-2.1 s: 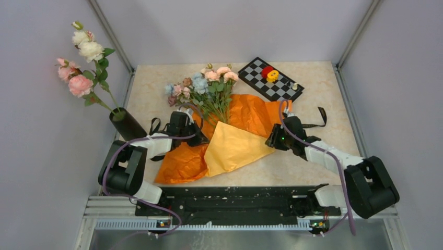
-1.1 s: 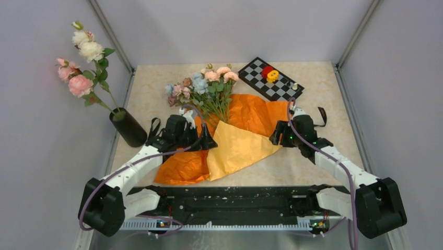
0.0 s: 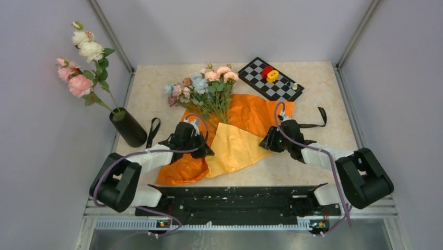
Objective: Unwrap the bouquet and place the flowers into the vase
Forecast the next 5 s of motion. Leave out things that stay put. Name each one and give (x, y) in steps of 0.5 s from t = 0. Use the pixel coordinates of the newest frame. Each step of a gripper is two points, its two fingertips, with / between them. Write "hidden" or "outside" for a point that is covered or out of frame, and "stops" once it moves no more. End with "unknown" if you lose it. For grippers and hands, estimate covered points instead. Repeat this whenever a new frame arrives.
orange wrapping paper: (224, 140) (224, 137) (223, 138) (222, 139) (222, 141) (222, 142) (224, 143) (227, 150) (228, 155) stops
robot's left gripper: (214, 153)/(214, 153) (216, 150)/(216, 150) (217, 144)/(217, 144) (220, 151)/(220, 151) (225, 165)/(225, 165) (228, 176)/(228, 176) (223, 173)/(233, 179) (223, 168)/(233, 172) (218, 181)/(231, 179) (214, 181)/(229, 178) (204, 185)/(220, 180)
robot's right gripper: (260, 145)/(265, 146) (261, 137)/(265, 138) (262, 136)/(270, 138) (256, 116)/(268, 116) (249, 123)/(260, 122) (241, 129)/(250, 127) (248, 164)/(255, 162) (251, 177)/(258, 175) (253, 177)/(260, 176) (258, 170)/(267, 169) (269, 158)/(280, 159)

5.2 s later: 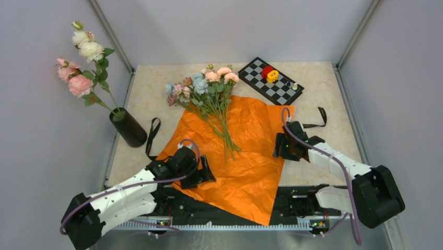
robot's left gripper: (198, 185)/(214, 179) (193, 157)/(209, 149) (185, 146)/(199, 135) (181, 151)/(194, 140) (180, 151)/(193, 140) (171, 120)/(187, 114) stops
robot's right gripper: (274, 155)/(286, 157) (275, 130)/(290, 134) (281, 123)/(294, 127) (286, 122)/(287, 122) (288, 116)/(294, 117) (268, 105)/(278, 106) (232, 128)/(236, 126) (229, 134)/(233, 132) (228, 132)/(230, 131) (228, 132)/(228, 132) (228, 126)/(228, 126)

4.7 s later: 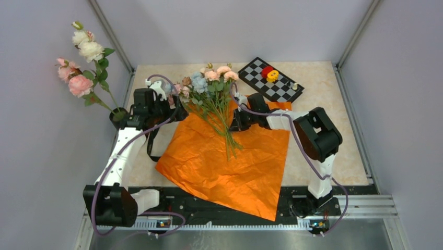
single cream rose: (217, 101) (215, 96) (213, 84) (205, 58) (183, 57) (179, 69) (180, 76) (179, 79) (175, 81) (173, 79) (165, 77)
robot's left gripper: (170, 117)/(187, 114) (169, 117)/(186, 114) (175, 112)/(191, 107) (185, 99)/(195, 93) (189, 86)/(193, 80) (184, 83)/(186, 79) (178, 83)/(180, 79) (178, 83)/(180, 79) (176, 79)/(177, 77) (176, 78)/(176, 78) (171, 83)/(171, 83)
robot's right gripper: (228, 131)/(228, 131) (228, 122)/(228, 122) (222, 107)/(222, 107) (219, 100)/(219, 100) (209, 111)/(209, 111) (209, 123)/(209, 123) (213, 126)/(213, 126) (213, 127)/(213, 127) (211, 132)/(211, 132) (212, 132)/(212, 132) (215, 129)/(219, 123)

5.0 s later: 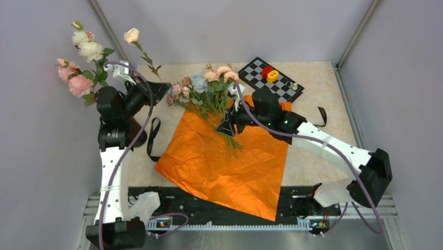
single cream rose: (164, 77) (126, 62) (93, 53) (88, 53) (87, 57) (99, 72) (101, 77) (104, 81) (105, 84) stops
robot's left gripper: (170, 83)/(170, 83) (135, 76)/(135, 76) (102, 61)/(102, 61) (92, 52)/(92, 52) (99, 65)/(99, 65) (110, 77)/(110, 77) (112, 82)/(112, 82) (115, 88)/(116, 88) (112, 90)/(122, 87) (109, 94)/(130, 86) (124, 105)/(143, 95)
robot's right gripper: (216, 129)/(220, 122) (235, 118)/(247, 111) (247, 114)/(260, 108) (246, 116)/(259, 110) (247, 116)/(259, 110) (246, 117)/(259, 111) (247, 118)/(259, 112) (247, 120)/(259, 113) stops

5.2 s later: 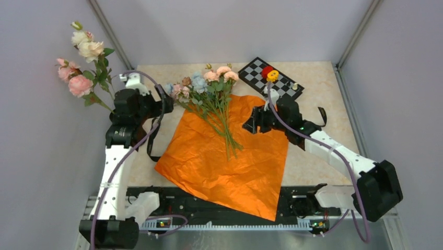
peach flower stem with bud: (221, 105) (221, 105) (221, 105) (221, 105) (221, 105) (221, 105) (222, 104) (223, 100) (218, 89) (209, 74) (200, 62)
robot's left gripper: (154, 104)/(173, 99) (171, 111)/(189, 109) (172, 112)/(189, 110) (172, 112)/(189, 110) (173, 112)/(190, 110) (173, 113)/(190, 111) (173, 113)/(190, 111) (173, 113)/(190, 111) (175, 113)/(191, 111) (183, 104)/(196, 99) (191, 76)/(196, 73)
robot's right gripper: (243, 126)/(252, 123) (229, 146)/(234, 145) (231, 148)/(234, 148) (231, 148)/(233, 148) (230, 148)/(232, 148) (229, 147)/(230, 147) (230, 146)/(230, 146) (230, 139)/(230, 139) (228, 133)/(228, 133) (227, 120)/(227, 120) (226, 121)/(226, 121)

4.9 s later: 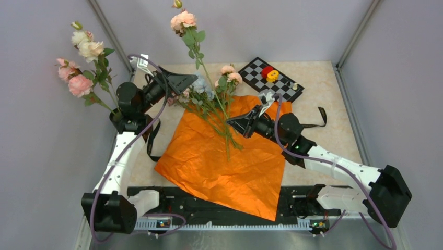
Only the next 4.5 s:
peach flower stem with bud: (201, 61) (188, 74) (188, 76) (187, 75) (176, 70) (128, 60) (89, 51) (72, 43) (71, 40) (72, 39)
robot's left gripper: (191, 78)/(196, 75) (195, 75)/(197, 70) (195, 71)/(196, 70) (195, 71)/(195, 71) (188, 71)/(189, 71) (142, 71)/(144, 71) (110, 69)/(112, 68) (90, 61)/(93, 60) (89, 57)/(92, 56) (90, 54)/(92, 53)
robot's right gripper: (226, 120)/(226, 120) (224, 126)/(224, 126) (224, 128)/(224, 128) (226, 128)/(226, 127) (229, 125)/(237, 117) (246, 118)/(261, 115) (265, 110)/(280, 110) stops

